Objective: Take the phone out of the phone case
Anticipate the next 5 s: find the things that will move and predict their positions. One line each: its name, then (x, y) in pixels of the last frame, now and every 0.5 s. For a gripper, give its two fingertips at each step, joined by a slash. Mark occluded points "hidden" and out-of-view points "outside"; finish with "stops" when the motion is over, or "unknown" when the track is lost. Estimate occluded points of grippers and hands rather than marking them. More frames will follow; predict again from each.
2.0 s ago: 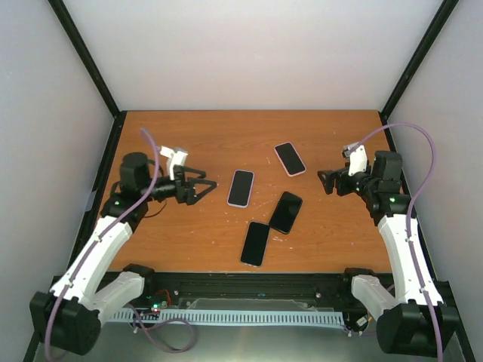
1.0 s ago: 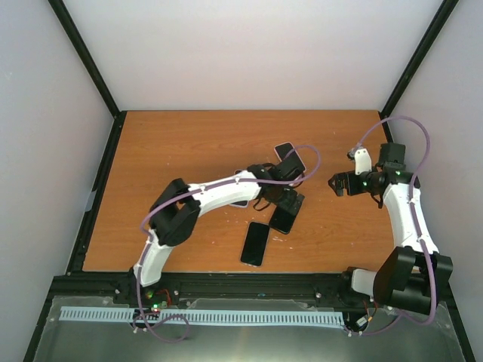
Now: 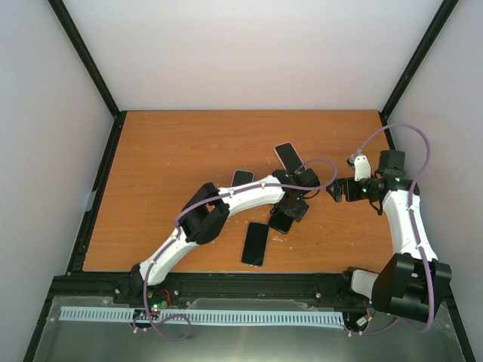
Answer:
dark teal phone: (285, 212) (282, 212) (291, 165) (295, 152) (292, 154) (290, 156) (287, 161) (287, 165) (287, 167) (286, 170) (283, 174)
black phone case: (285, 212) (282, 212) (291, 165) (295, 152) (292, 154) (290, 156) (287, 161) (287, 165) (287, 167) (286, 170) (283, 174)
robot's left gripper: (276, 203)/(296, 215) (273, 200)/(292, 211) (282, 155)/(303, 159) (285, 143)/(306, 144) (285, 140)/(306, 140) (230, 122)/(250, 121) (260, 146)/(264, 154) (281, 151)/(281, 156) (282, 154)/(282, 156) (282, 157)/(281, 158) (277, 164)/(276, 165)
robot's right gripper: (327, 189)/(351, 185) (325, 187)/(347, 184) (322, 175)/(340, 168) (298, 174)/(307, 170) (299, 167)/(300, 166) (299, 170)/(300, 169) (295, 183)/(295, 182) (295, 184)/(295, 183) (294, 186)/(295, 185) (296, 192)/(297, 185) (295, 211)/(295, 200)

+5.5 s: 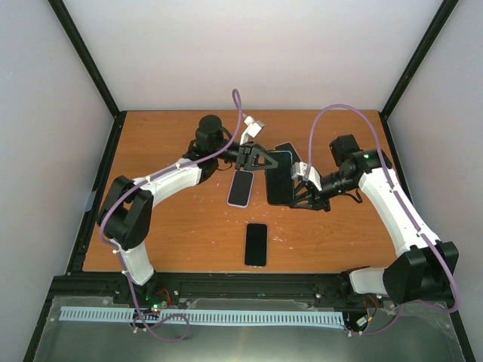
dark teal phone: (279, 178) (279, 181) (277, 180) (273, 171) (274, 169) (276, 167) (279, 166) (291, 170) (303, 179) (309, 188) (309, 192)
black phone case: (279, 178) (279, 181) (277, 180) (273, 171) (274, 169) (276, 167) (279, 166) (291, 170) (304, 179) (310, 188) (311, 192)
robot's left gripper: (279, 164)/(278, 165) (279, 169)/(278, 170) (278, 168)/(277, 168) (274, 160)/(273, 160) (274, 158)/(274, 159) (275, 155)/(275, 156) (276, 154)/(276, 155) (275, 149)/(276, 150) (278, 159)/(291, 165) (294, 186)/(306, 195) (299, 194)/(310, 204)
robot's right gripper: (289, 206)/(289, 200) (289, 213)/(288, 206) (288, 208)/(287, 203) (284, 195)/(285, 189) (282, 178)/(284, 175) (281, 173)/(281, 172) (281, 171)/(281, 171) (289, 171)/(289, 171) (309, 186)/(311, 187) (312, 195)/(313, 196) (311, 198)/(313, 198)

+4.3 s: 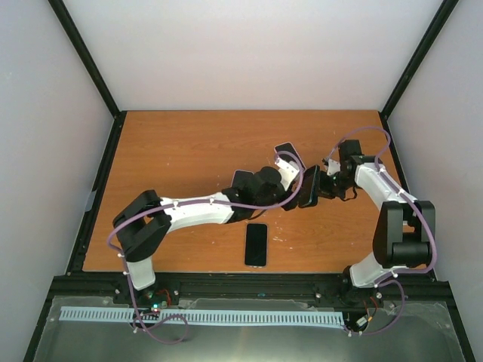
dark teal phone: (309, 186) (309, 191) (309, 192) (308, 191) (307, 191) (306, 192) (306, 192) (306, 192) (304, 192) (300, 179) (291, 165)
black phone case: (309, 186) (311, 191) (311, 192) (311, 191) (310, 191) (309, 192) (309, 192) (309, 192) (309, 192) (317, 189) (334, 182)
robot's left gripper: (295, 180)/(307, 189) (297, 189)/(308, 199) (303, 198)/(312, 207) (304, 197)/(311, 205) (301, 198)/(309, 207) (298, 196)/(308, 207) (305, 189)/(314, 198) (297, 191)/(308, 202) (303, 195)/(305, 198) (305, 191)/(307, 193) (279, 157)/(281, 158)
robot's right gripper: (312, 193)/(313, 194) (312, 197)/(313, 198) (311, 197)/(313, 198) (312, 196)/(313, 196) (312, 196)/(313, 196) (311, 197)/(312, 198) (311, 197)/(312, 197) (310, 197)/(311, 198) (309, 195)/(310, 196) (314, 193)/(315, 193) (338, 183)/(340, 183)

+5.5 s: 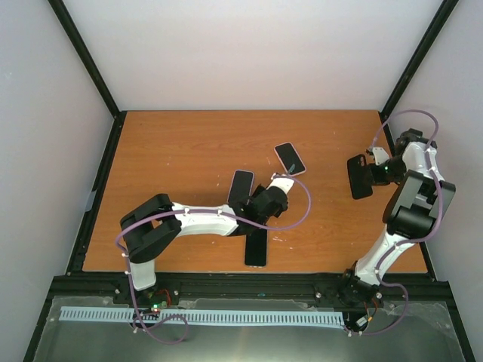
dark teal phone: (282, 183) (280, 186) (281, 184) (289, 185) (292, 186) (291, 188) (285, 189) (278, 189) stops
robot's left gripper: (278, 186)/(279, 187) (275, 188)/(276, 189) (277, 187)/(279, 188) (288, 189)/(289, 189) (296, 191)/(301, 193) (275, 198)/(289, 205) (230, 208)/(254, 210) (217, 211)/(243, 209) (224, 187)/(250, 187) (227, 180)/(252, 184) (229, 174)/(252, 179)
robot's right gripper: (364, 183)/(365, 183) (365, 187)/(371, 188) (350, 168)/(362, 170) (296, 178)/(306, 182) (295, 188)/(300, 190) (297, 191)/(298, 192) (286, 193)/(286, 194) (275, 192)/(277, 193) (286, 186)/(294, 189) (297, 185)/(306, 184) (299, 183)/(308, 182)

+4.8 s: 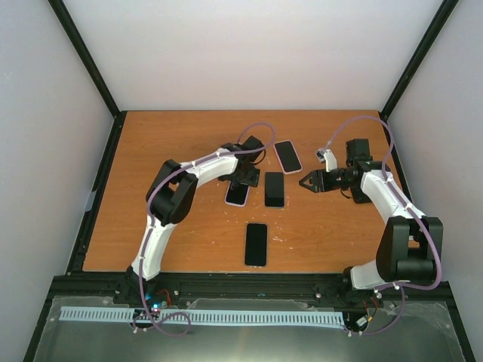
phone in lavender case: (239, 188) (239, 191) (242, 191) (258, 182) (268, 176) (277, 170) (277, 176) (274, 184) (273, 188) (273, 189) (269, 194)
robot's left gripper: (226, 177)/(250, 181) (233, 175)/(251, 180) (235, 175)/(254, 177) (249, 171)/(267, 168) (257, 166)/(273, 160) (245, 157)/(265, 154) (262, 163)/(270, 169) (272, 173)/(272, 177) (273, 177)/(273, 178) (273, 180)/(273, 180) (272, 184)/(271, 185)
robot's right gripper: (299, 183)/(309, 182) (301, 183)/(310, 181) (301, 182)/(309, 181) (277, 182)/(285, 178) (273, 187)/(277, 185) (282, 181)/(283, 180) (283, 192)/(284, 191) (281, 195)/(281, 195) (280, 197)/(280, 195) (285, 209)/(286, 200) (281, 219)/(280, 208)

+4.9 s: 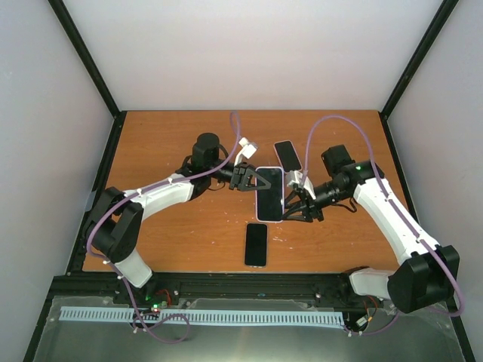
phone in lavender case: (269, 195) (269, 194) (269, 194) (267, 193) (267, 192) (270, 185) (270, 180) (271, 178) (271, 176) (269, 170) (266, 171)
robot's left gripper: (272, 185)/(271, 185) (272, 184)/(271, 184) (272, 184)/(271, 185) (270, 185)/(269, 186) (272, 185)/(271, 185) (275, 179)/(274, 180) (274, 174)/(274, 175) (274, 174)/(274, 175) (276, 171)/(275, 172) (275, 166)/(274, 167) (275, 173)/(275, 175)
robot's right gripper: (282, 218)/(281, 208) (278, 221)/(277, 214) (278, 222)/(277, 216) (276, 221)/(275, 214) (278, 220)/(276, 212) (279, 211)/(279, 206) (280, 193)/(283, 188) (278, 188)/(281, 185) (276, 184)/(280, 182) (273, 179)/(274, 178) (273, 181)/(274, 181)

